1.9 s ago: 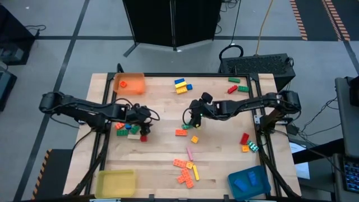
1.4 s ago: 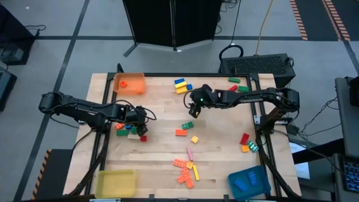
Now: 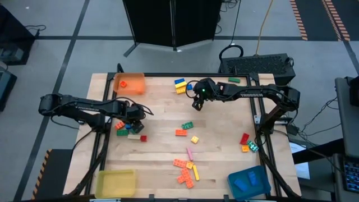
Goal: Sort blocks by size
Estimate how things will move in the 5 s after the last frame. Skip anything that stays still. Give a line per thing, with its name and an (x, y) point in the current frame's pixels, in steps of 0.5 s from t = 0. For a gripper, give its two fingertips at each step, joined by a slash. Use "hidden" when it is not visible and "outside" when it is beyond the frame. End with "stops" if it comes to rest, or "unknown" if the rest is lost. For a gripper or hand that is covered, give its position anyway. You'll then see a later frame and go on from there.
orange rectangular brick: (120, 125) (120, 125) (120, 125) (120, 125) (120, 125) (120, 125) (124, 122) (131, 120) (136, 118) hidden hidden
robot's left gripper: (134, 118)/(139, 124) (125, 116)/(132, 120) (121, 120)/(127, 124) (120, 121)/(126, 126) (120, 122)/(125, 127) (121, 121)/(124, 124) (127, 118)/(129, 121) (135, 117)/(138, 120) (142, 116)/(145, 119) (148, 117)/(150, 120) (150, 116)/(152, 120)
robot's right gripper: (192, 97)/(196, 91) (193, 97)/(196, 91) (193, 97)/(197, 92) (192, 99)/(196, 93) (192, 99)/(196, 93) (211, 104)/(214, 98) (219, 100)/(224, 95) (218, 103)/(223, 98) (216, 102)/(220, 96) stops

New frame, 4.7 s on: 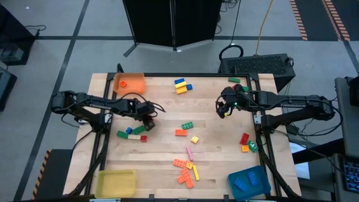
orange rectangular brick: hidden hidden (153, 118) (155, 117) hidden (160, 123) (164, 124) (170, 125) (176, 126) stops
robot's left gripper: (150, 116)/(152, 120) (151, 116)/(153, 120) (155, 117)/(157, 121) (155, 116)/(156, 120) (159, 117)/(160, 122) (160, 119)/(161, 124) (162, 120)/(163, 124) (166, 122)/(167, 127) (179, 124)/(178, 129) stops

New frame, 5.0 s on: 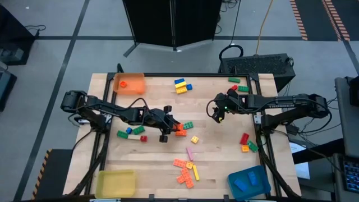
orange rectangular brick: (178, 127) (180, 129) (191, 135) (203, 141) (210, 147) (218, 156) (223, 156) (227, 150) (229, 141) (230, 135) (230, 128)
robot's left gripper: (180, 124)/(180, 129) (181, 125)/(181, 130) (192, 132)/(191, 138) (208, 138)/(206, 144) (212, 143)/(209, 148) (220, 155)/(217, 161) (227, 159)/(223, 164) (230, 149)/(226, 153) (232, 138)/(229, 143) (232, 131)/(229, 136) (231, 126)/(228, 131)
robot's right gripper: (213, 108)/(217, 102) (212, 107)/(216, 102) (213, 108)/(217, 102) (221, 107)/(225, 101) (222, 106)/(226, 100) (223, 107)/(227, 101) (233, 109)/(237, 103) (236, 111)/(241, 105) (239, 119)/(243, 113) (235, 130)/(237, 126) (230, 131)/(231, 127)

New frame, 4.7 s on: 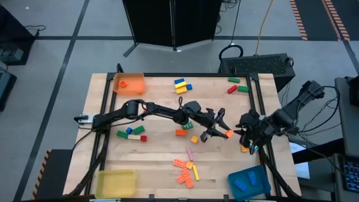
orange rectangular brick: (229, 134) (230, 125) (232, 122) (233, 120) (233, 120) (232, 123) (232, 127) (238, 155) (242, 166) (246, 177) (245, 179)
robot's left gripper: (231, 132)/(228, 137) (232, 122)/(229, 127) (233, 118)/(232, 124) (234, 118)/(232, 123) (234, 117)/(232, 123) (234, 117)/(232, 123) (232, 114)/(229, 122) (226, 122)/(219, 128) (226, 122)/(220, 128) (229, 119)/(224, 127) (230, 118)/(228, 127)
robot's right gripper: (234, 131)/(235, 127) (228, 133)/(229, 129) (228, 130)/(231, 124) (227, 128)/(232, 117) (227, 127)/(230, 118) (228, 124)/(229, 120) (228, 132)/(229, 127) (239, 163)/(238, 159) (243, 179)/(243, 175) (249, 187)/(251, 184) (250, 187)/(253, 182)

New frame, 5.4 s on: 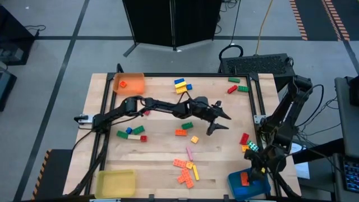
robot's left gripper: (231, 120)/(228, 129) (227, 118)/(225, 127) (216, 116)/(214, 126) (198, 122)/(196, 130) (197, 121)/(194, 129) (190, 114)/(189, 123) (187, 114)/(186, 123) (186, 115)/(185, 125) (184, 117)/(184, 126) stops
robot's right gripper: (247, 181)/(248, 177) (242, 149)/(247, 145) (234, 138)/(238, 136) (235, 140)/(241, 139) (240, 141)/(247, 140) (234, 143)/(240, 142) (228, 139)/(234, 136) (235, 137)/(238, 131) (238, 137)/(239, 129) (238, 137)/(239, 129) (227, 139)/(228, 134)

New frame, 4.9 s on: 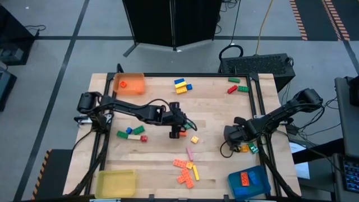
red rectangular brick: hidden (213, 134) (197, 124) (196, 123) (194, 121) (190, 122) (199, 127) (215, 153) (232, 172) (238, 176) (239, 182)
robot's left gripper: (184, 115)/(184, 125) (181, 113)/(183, 123) (183, 120)/(182, 130) (186, 121)/(185, 131) (189, 117)/(189, 131) stops
robot's right gripper: (230, 139)/(231, 134) (210, 135)/(212, 130) (195, 126)/(196, 121) (194, 125)/(195, 120) (191, 124)/(192, 119) (188, 125)/(189, 119) (198, 131)/(198, 125) (213, 157)/(212, 152) (231, 177)/(230, 173) (238, 179)/(240, 176) (239, 181)/(241, 177)

